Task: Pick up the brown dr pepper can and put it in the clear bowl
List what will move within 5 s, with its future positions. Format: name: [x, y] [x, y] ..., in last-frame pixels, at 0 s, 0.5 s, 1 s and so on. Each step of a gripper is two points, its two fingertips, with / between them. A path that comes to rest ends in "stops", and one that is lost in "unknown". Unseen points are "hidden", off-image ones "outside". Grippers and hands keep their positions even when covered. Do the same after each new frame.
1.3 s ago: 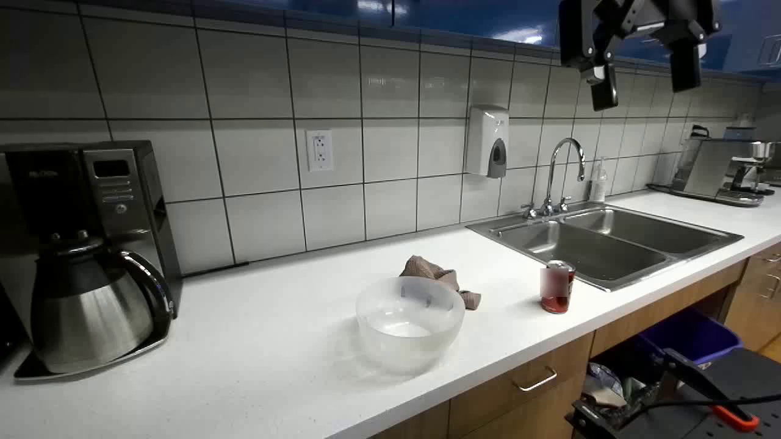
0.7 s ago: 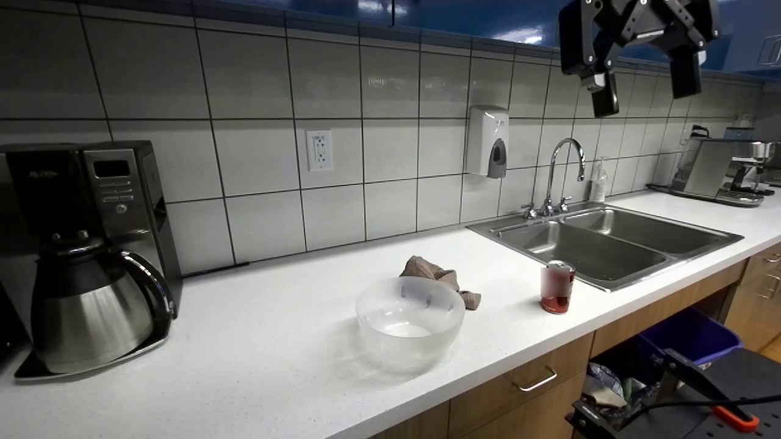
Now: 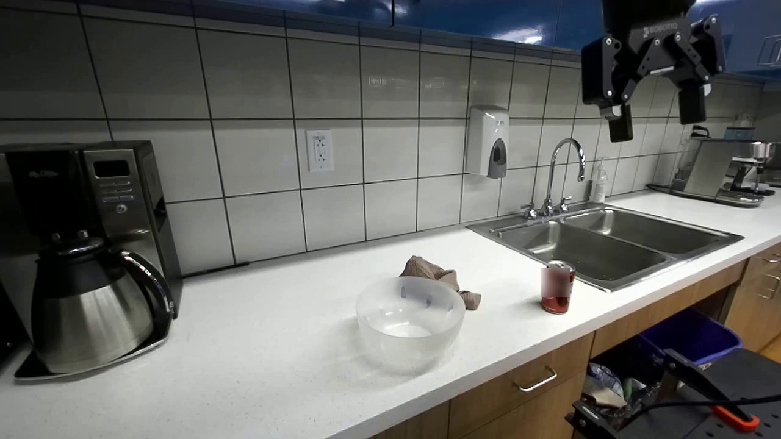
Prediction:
gripper: [686, 123]/[625, 140] [700, 141]/[653, 156] [683, 159]/[647, 168] [645, 180]/[610, 188] [618, 200]/[583, 206] [603, 215]/[569, 222] [592, 232]/[559, 240] [586, 246]/[555, 255] [582, 256]/[551, 265] [576, 265]/[546, 274] [576, 271]/[546, 279]

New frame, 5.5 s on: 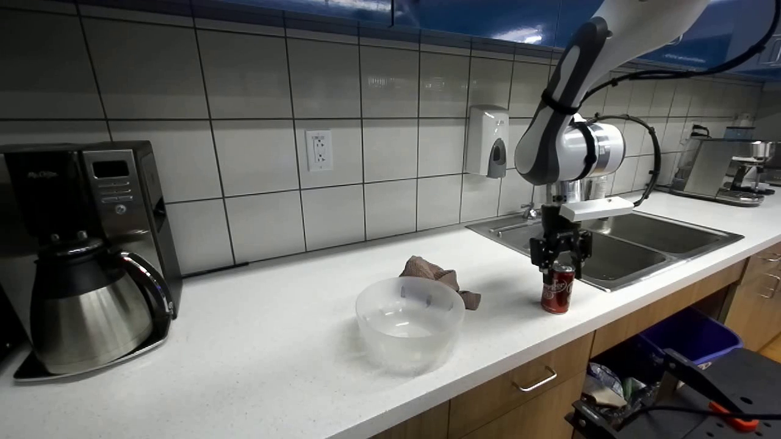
dark red Dr Pepper can: [558, 287] [559, 287] [562, 279] [557, 262] [538, 242] [506, 233] [472, 236] [447, 250] [425, 268] [415, 287] [409, 303]
gripper: [576, 278]/[550, 285] [572, 281]/[552, 286] [575, 275]/[555, 279] [571, 257]/[550, 261] [553, 235]/[532, 240] [519, 223]/[499, 230] [485, 226]/[465, 235] [457, 239]/[438, 250] [434, 258]/[415, 270] [422, 277]/[404, 290] [418, 291]/[400, 304]

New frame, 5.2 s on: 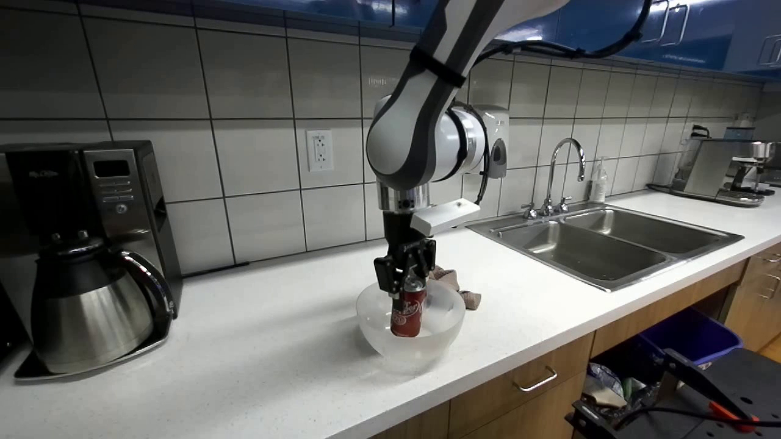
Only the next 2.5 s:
gripper: [419, 295]/[400, 308] [422, 305]/[404, 318] [424, 307]/[406, 320] [430, 300]/[402, 319] [422, 286]/[395, 305] [435, 259]/[405, 277]

